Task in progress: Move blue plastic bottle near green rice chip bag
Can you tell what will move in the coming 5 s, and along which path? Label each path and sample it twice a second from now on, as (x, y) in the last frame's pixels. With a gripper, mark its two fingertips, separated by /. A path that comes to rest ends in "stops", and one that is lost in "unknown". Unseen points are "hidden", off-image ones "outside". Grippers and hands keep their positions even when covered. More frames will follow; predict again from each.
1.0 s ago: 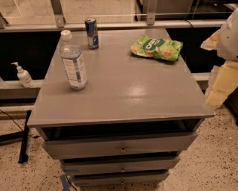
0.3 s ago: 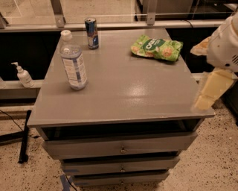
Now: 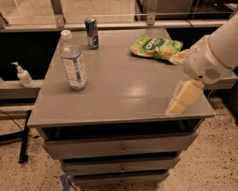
clear plastic bottle with blue label: (73, 62) (73, 62) (73, 62) (73, 62) (73, 62) (74, 61) (76, 59) (103, 51) (130, 42) (138, 38) (160, 29)
robot gripper with yellow fingers: (170, 114)/(170, 60) (132, 107)/(141, 59) (100, 94)/(117, 53) (83, 86)/(102, 48) (70, 81)/(92, 46) (63, 73)/(80, 48) (66, 66)/(75, 53) (94, 59)/(103, 44) (122, 53)/(131, 35) (129, 49)/(139, 32) (150, 39)/(160, 22)

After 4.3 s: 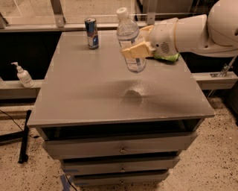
clear plastic bottle with blue label: (131, 42) (153, 32) (175, 22) (191, 17) (196, 21) (197, 26) (193, 33) (188, 39) (187, 46) (186, 48) (186, 48)
robot gripper with yellow fingers: (122, 53)/(132, 35) (143, 42)/(153, 25) (165, 32)/(174, 15) (180, 26)/(189, 10) (184, 29)/(194, 14) (186, 33)/(195, 19) (182, 40)/(191, 27) (178, 47)/(187, 35) (177, 53)/(186, 42) (177, 54)/(185, 43) (176, 54)/(184, 44)

